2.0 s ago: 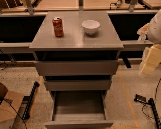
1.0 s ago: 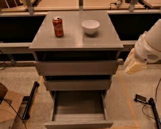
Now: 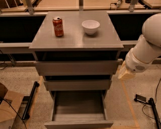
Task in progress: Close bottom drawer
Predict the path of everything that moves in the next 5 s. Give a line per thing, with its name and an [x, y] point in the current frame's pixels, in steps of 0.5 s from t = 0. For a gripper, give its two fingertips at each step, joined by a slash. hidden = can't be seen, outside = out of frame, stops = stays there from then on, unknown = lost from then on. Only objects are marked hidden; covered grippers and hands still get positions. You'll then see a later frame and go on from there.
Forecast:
robot gripper with yellow fingers: [120, 79]/[119, 74] [115, 89]/[114, 85] [110, 97]/[109, 93] [107, 102]/[106, 98] [105, 104]/[105, 100] [103, 107]/[102, 103] [101, 109]/[101, 106] [101, 112]/[101, 109] [100, 114]/[99, 111] [99, 117]/[98, 114] [97, 119]/[97, 117]

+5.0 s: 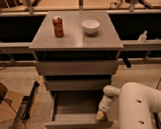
gray wooden drawer: [79, 110] [79, 110] [79, 110] [79, 110] [79, 110] [79, 108] [79, 105] [79, 104] [79, 103] [79, 101] [78, 99]
robot gripper with yellow fingers: [97, 119]/[97, 117] [96, 123]/[96, 121] [95, 126]/[95, 123] [94, 128]/[94, 125] [94, 127]/[94, 125] [94, 125]/[94, 122] [94, 120]/[94, 117] [93, 119]/[93, 116] [93, 119]/[93, 116] [93, 117]/[93, 115] [93, 115]/[92, 113]

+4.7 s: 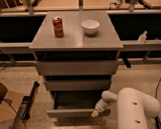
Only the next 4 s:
gray wooden drawer: [78, 101] [78, 96] [78, 94] [78, 93] [78, 92] [78, 91] stops
robot gripper with yellow fingers: [93, 117]/[93, 114] [92, 113]/[92, 110] [90, 109]/[90, 107] [89, 107]/[89, 105] [88, 103]/[88, 101] [88, 101]/[87, 99] [87, 98]/[87, 96] [87, 100]/[87, 98] [88, 104]/[88, 102]

